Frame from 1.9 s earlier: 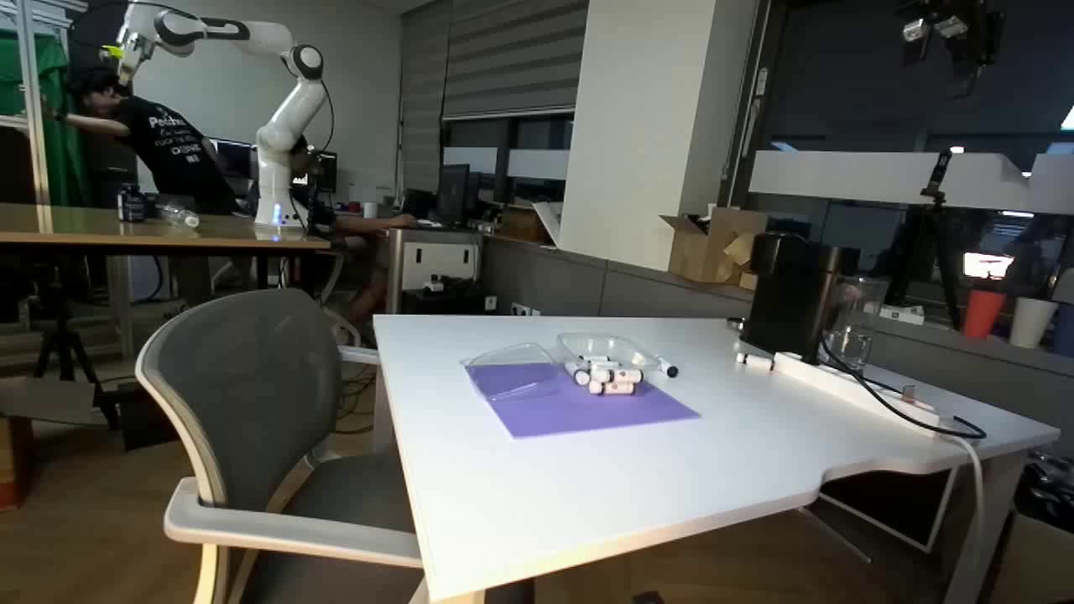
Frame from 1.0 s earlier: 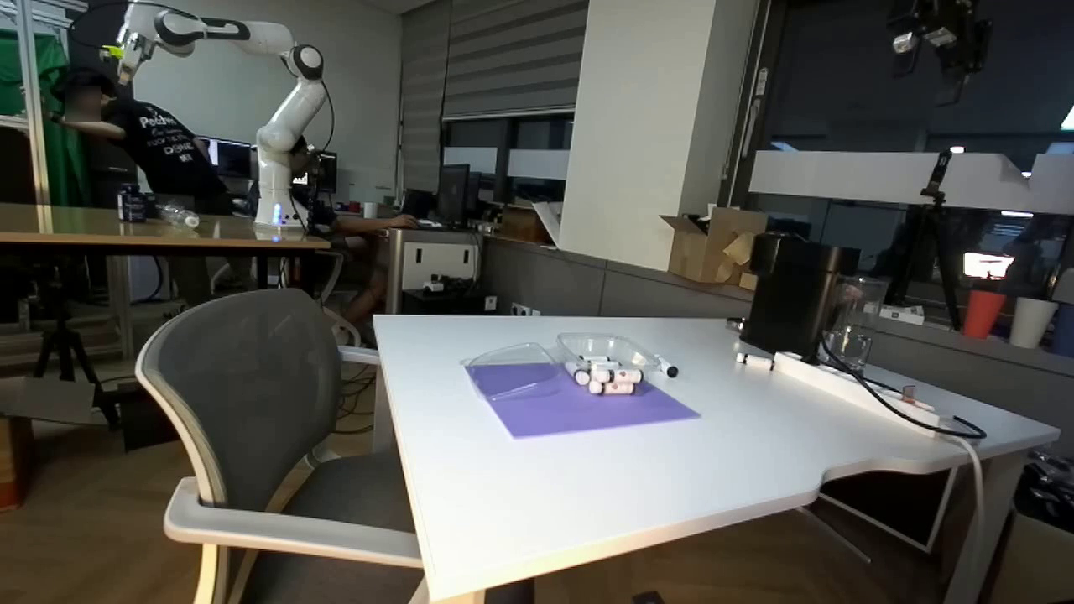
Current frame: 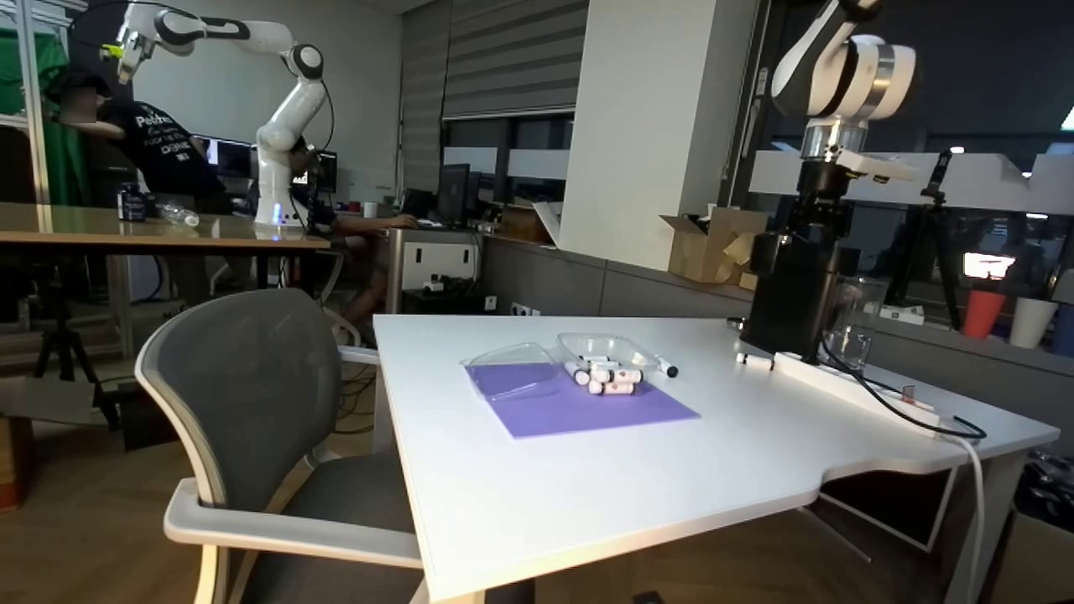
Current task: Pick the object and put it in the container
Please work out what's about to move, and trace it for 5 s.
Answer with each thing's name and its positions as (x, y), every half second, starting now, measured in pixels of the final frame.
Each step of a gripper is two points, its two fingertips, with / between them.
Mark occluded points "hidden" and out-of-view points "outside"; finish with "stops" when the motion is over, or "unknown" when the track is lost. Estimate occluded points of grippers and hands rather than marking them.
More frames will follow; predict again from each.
gripper: (821, 260)/(786, 258) (816, 263)/(781, 261) (814, 264)/(783, 266) (783, 290)/(766, 301) (774, 309)/(760, 323) (773, 308)/(760, 322) (780, 309)/(772, 324) (786, 311)/(783, 329) (774, 326)/(771, 347) (767, 333)/(763, 354) (770, 335)/(766, 356)

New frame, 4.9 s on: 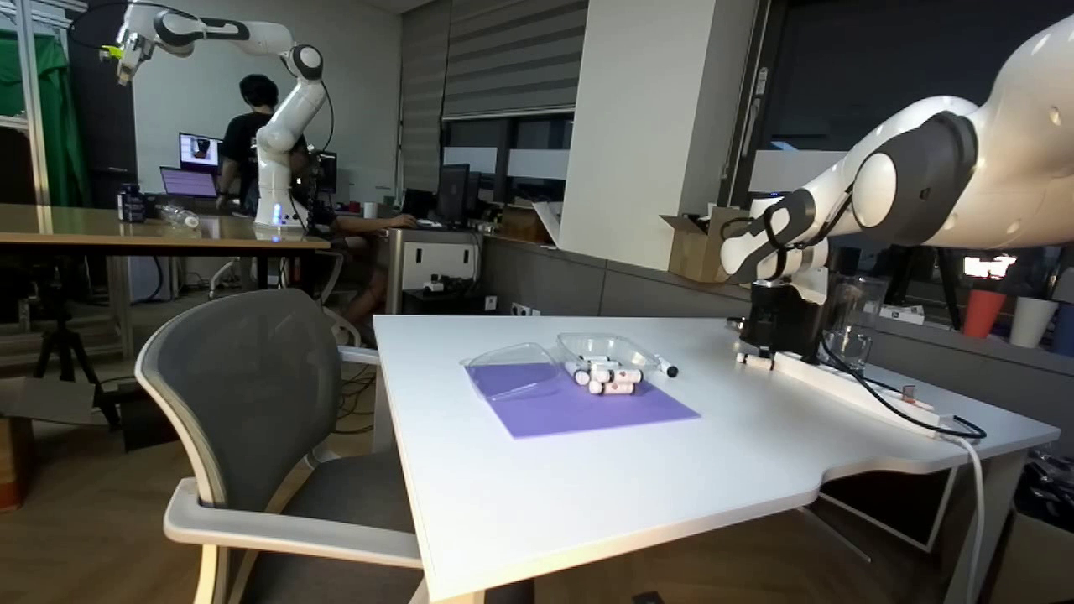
white cylindrical object: (755, 361) (755, 361) (755, 361) (755, 361) (755, 362) (753, 373) (750, 379) (742, 370) (704, 342) (666, 314) (641, 296)
gripper: (770, 335)/(766, 356) (770, 336)/(766, 356) (760, 338)/(755, 359) (760, 354)/(754, 375) (759, 358)/(754, 379) (763, 376)/(759, 386) (756, 378)/(754, 383) (749, 377)/(748, 380) (717, 345)/(717, 348) (663, 316)/(665, 320) (637, 296)/(641, 299)

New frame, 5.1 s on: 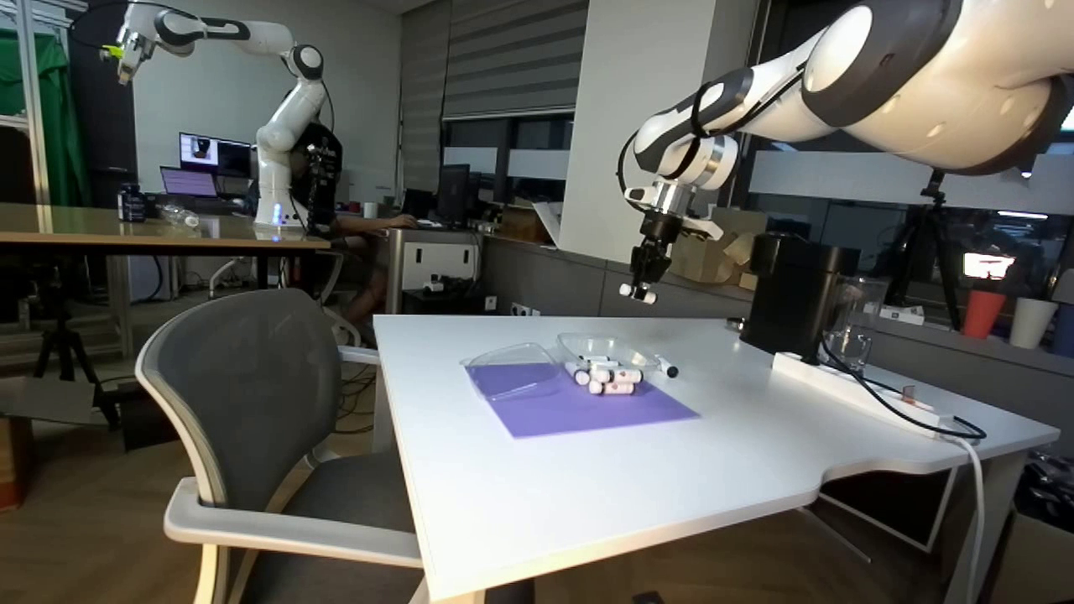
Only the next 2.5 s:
white cylindrical object: (638, 294) (617, 307) (605, 333) (600, 358) (606, 374) (613, 379)
pile of white cylinders: (607, 377) (607, 377) (607, 377) (609, 380) (615, 387) (621, 396)
clear plastic lid: (512, 371) (512, 371) (512, 371) (513, 374) (518, 384) (522, 394)
gripper: (634, 296)/(639, 299) (612, 310)/(619, 313) (596, 332)/(604, 335) (593, 360)/(601, 366) (601, 361)/(618, 380) (616, 341)/(644, 377)

